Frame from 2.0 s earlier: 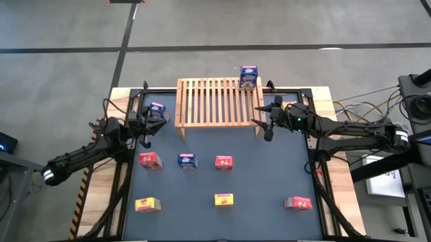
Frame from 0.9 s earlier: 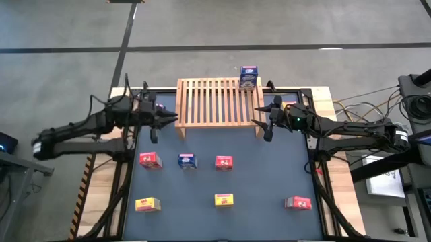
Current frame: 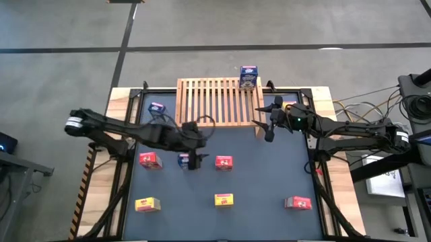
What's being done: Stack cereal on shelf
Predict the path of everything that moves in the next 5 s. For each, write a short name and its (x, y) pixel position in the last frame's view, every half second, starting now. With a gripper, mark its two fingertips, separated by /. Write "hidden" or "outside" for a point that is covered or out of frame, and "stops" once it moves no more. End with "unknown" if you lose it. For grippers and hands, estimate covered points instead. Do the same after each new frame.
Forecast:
red cereal box: (224, 163) (224, 163) (224, 163) (224, 163) (224, 163) (225, 162) (226, 161) (218, 143) (209, 121) (198, 96) (191, 80)
robot's left gripper: (207, 142)/(209, 156) (212, 146)/(213, 160) (219, 149)/(220, 165) (223, 154)/(223, 170) (223, 156)/(223, 170) (221, 157)/(221, 166) (222, 158)/(222, 164) (219, 152)/(219, 159) (209, 128)/(209, 136) (190, 89)/(192, 95) (187, 75)/(188, 82)

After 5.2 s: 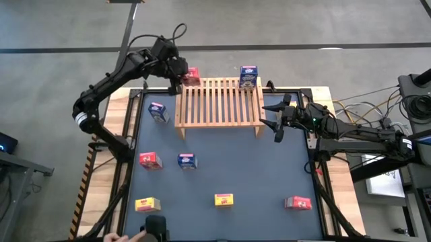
robot's left gripper: (186, 72)/(186, 79) (181, 70)/(181, 77) (184, 73)/(185, 79) (182, 68)/(183, 78) (185, 72)/(186, 81) (189, 68)/(189, 75) (191, 73)/(192, 80) (191, 72)/(192, 79) (187, 69)/(188, 79) (176, 64)/(177, 74) (167, 73)/(169, 82)

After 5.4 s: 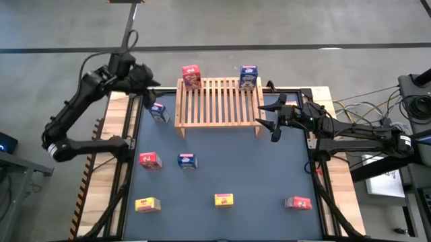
robot's left gripper: (161, 87)/(165, 95) (167, 97)/(170, 105) (165, 97)/(167, 105) (164, 102)/(166, 110) (164, 109)/(166, 117) stops
robot's right gripper: (255, 118)/(257, 108) (255, 117)/(257, 107) (247, 122)/(248, 111) (229, 137)/(229, 126) (209, 154)/(207, 143) (196, 166)/(193, 150) (191, 170)/(189, 155) (189, 167)/(189, 152) (190, 165)/(189, 156) (190, 164)/(189, 157) (193, 167)/(192, 160)

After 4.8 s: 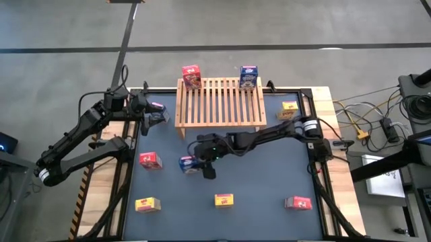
blue cereal box: (189, 165) (197, 158) (224, 125) (241, 106) (251, 95) stops
robot's left gripper: (163, 111)/(165, 119) (163, 111)/(165, 118) (163, 110)/(165, 118) (164, 107)/(166, 115) (164, 107)/(166, 115) (164, 107)/(166, 115) (164, 107)/(166, 115) (164, 107)/(166, 115) (163, 107)/(166, 114) (157, 101)/(162, 107) (153, 101)/(159, 107)
robot's right gripper: (191, 166)/(190, 159) (200, 160)/(198, 153) (227, 128)/(226, 120) (249, 103)/(249, 96) (253, 97)/(253, 91) (252, 97)/(252, 90) (252, 98)/(252, 89) (258, 97)/(259, 85) (266, 95)/(268, 83) (270, 103)/(271, 93) (271, 106)/(272, 95)

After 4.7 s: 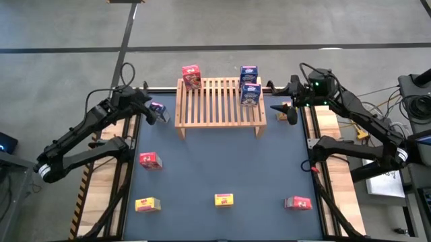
blue cereal box: (159, 113) (159, 113) (159, 113) (159, 113) (159, 113) (159, 113) (156, 112) (155, 110) (165, 113) (181, 121) (193, 128)
robot's left gripper: (153, 99)/(159, 106) (150, 100)/(157, 107) (150, 93)/(156, 102) (153, 100)/(157, 112) (157, 102)/(159, 114) (159, 108)/(160, 118) (157, 110)/(158, 116) (154, 102)/(156, 108) (160, 105)/(161, 111) (178, 115)/(178, 121) (189, 121)/(189, 127)
robot's right gripper: (270, 106)/(272, 95) (269, 105)/(271, 94) (266, 104)/(268, 93) (267, 104)/(268, 93) (266, 104)/(267, 93) (264, 104)/(266, 93) (264, 102)/(265, 91) (263, 102)/(264, 91) (260, 111)/(259, 99) (250, 114)/(251, 102) (237, 122)/(237, 110)

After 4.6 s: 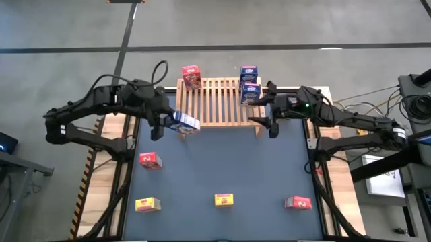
blue cereal box: (185, 123) (195, 129) (203, 132) (207, 132) (213, 130) (215, 130) (217, 129) (219, 130) (219, 129) (218, 128) (224, 126)
robot's left gripper: (179, 116)/(179, 122) (191, 122)/(191, 129) (201, 125)/(201, 131) (204, 125)/(204, 131) (210, 123)/(210, 129) (215, 123)/(215, 129) (217, 121)/(217, 128) (219, 123)/(218, 129) (219, 123)/(219, 129) (218, 120)/(218, 132) (193, 107)/(194, 124)
robot's right gripper: (248, 117)/(247, 104) (234, 122)/(235, 110) (225, 124)/(227, 113) (222, 131)/(223, 117) (221, 130)/(223, 115) (222, 132)/(223, 116) (221, 135)/(223, 119) (221, 135)/(223, 119) (222, 132)/(222, 123) (222, 131)/(222, 124) (226, 128)/(227, 121)

